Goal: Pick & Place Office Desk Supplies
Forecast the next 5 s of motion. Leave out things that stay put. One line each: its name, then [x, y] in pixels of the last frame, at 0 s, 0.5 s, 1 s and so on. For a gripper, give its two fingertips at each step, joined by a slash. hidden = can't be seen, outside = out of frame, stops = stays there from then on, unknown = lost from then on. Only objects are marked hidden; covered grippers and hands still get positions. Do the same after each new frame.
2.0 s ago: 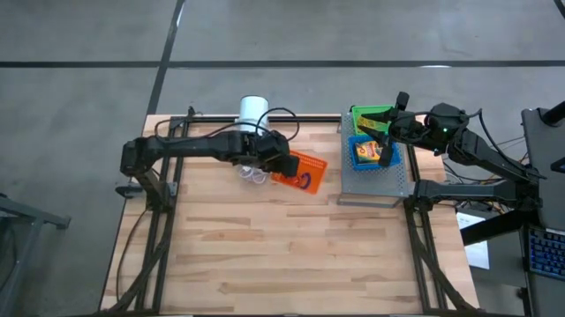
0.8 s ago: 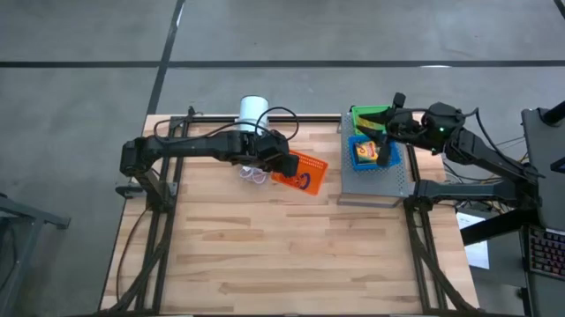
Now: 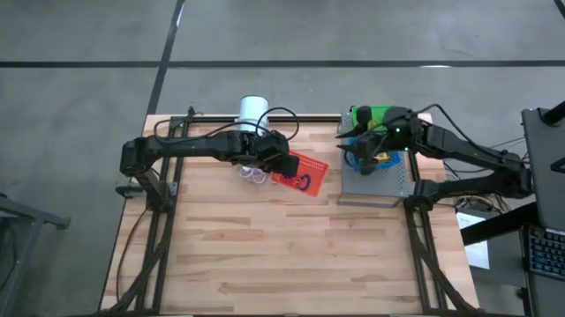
robot's right gripper: [336, 146]/[335, 139] [337, 164]/[334, 158] [331, 175]/[327, 170] [327, 180]/[323, 175] [322, 185]/[318, 180] stops

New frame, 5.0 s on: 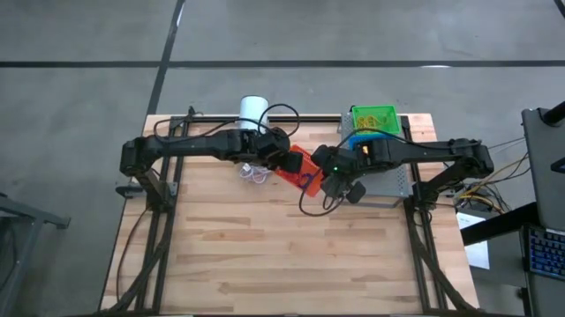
orange basket with scissors: [300, 171] [303, 169] [305, 170] [305, 177] [310, 179] [318, 182] [327, 187] [339, 191] [354, 200] [368, 207] [381, 214]
robot's left gripper: [286, 162]/[292, 163] [284, 163]/[295, 165] [285, 161]/[296, 162] [280, 150]/[289, 152] [263, 146]/[272, 149] [256, 140]/[265, 142] [251, 125]/[262, 127] [252, 125]/[262, 127] [252, 125]/[262, 127] [249, 121]/[260, 122] [251, 116]/[262, 119]
robot's right gripper: [323, 181]/[322, 180] [323, 180]/[322, 180] [325, 184]/[325, 183] [328, 187]/[327, 187] [333, 185]/[332, 184] [338, 192]/[337, 191] [354, 202]/[353, 201] [356, 212]/[356, 211] [358, 218]/[358, 217] [368, 226]/[369, 226] [371, 227]/[371, 226]

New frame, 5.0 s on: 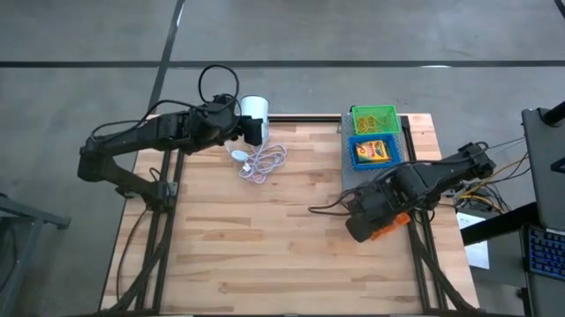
orange basket with scissors: [381, 214] [378, 205] [379, 197] [382, 191] [388, 187] [382, 182] [374, 173] stops
robot's right gripper: [371, 227]/[371, 226] [368, 217]/[368, 217] [371, 210]/[371, 209] [370, 202]/[370, 202] [369, 192]/[369, 192] [362, 194]/[363, 193] [355, 183]/[356, 182] stops

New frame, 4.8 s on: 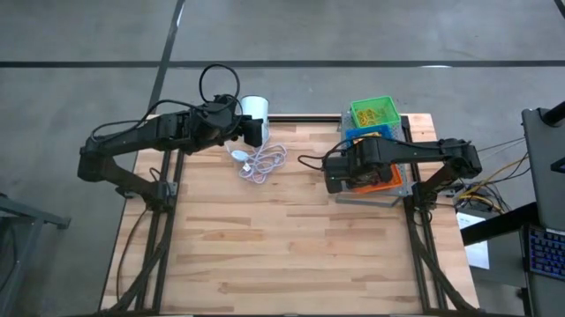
robot's right gripper: [354, 183]/[354, 183] [354, 182]/[354, 182] [349, 182]/[353, 181] [348, 182]/[354, 180] [346, 182]/[354, 180] [342, 173]/[349, 169] [340, 183]/[346, 176] [333, 207]/[338, 198] [334, 223]/[337, 211] [351, 229]/[350, 216] [373, 221]/[373, 208]

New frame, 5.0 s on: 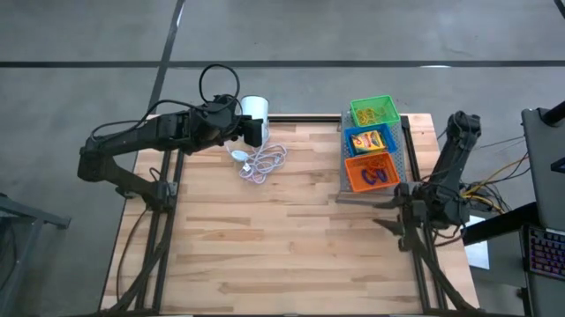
robot's left gripper: [251, 115]/[262, 119] [251, 115]/[262, 119] [251, 116]/[262, 119] [251, 116]/[262, 119] [251, 116]/[262, 119] [251, 116]/[262, 119] [197, 117]/[212, 121] [201, 174]/[208, 186] [213, 151]/[222, 153] [231, 153]/[231, 163] [228, 149]/[233, 158]
robot's right gripper: [373, 221]/[373, 208] [397, 248]/[390, 236] [397, 242]/[390, 230] [402, 245]/[394, 233] [417, 259]/[406, 249] stops

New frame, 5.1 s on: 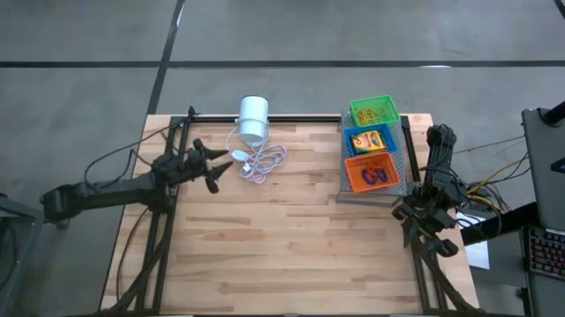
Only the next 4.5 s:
robot's left gripper: [229, 152]/[233, 162] [224, 166]/[226, 178] stops

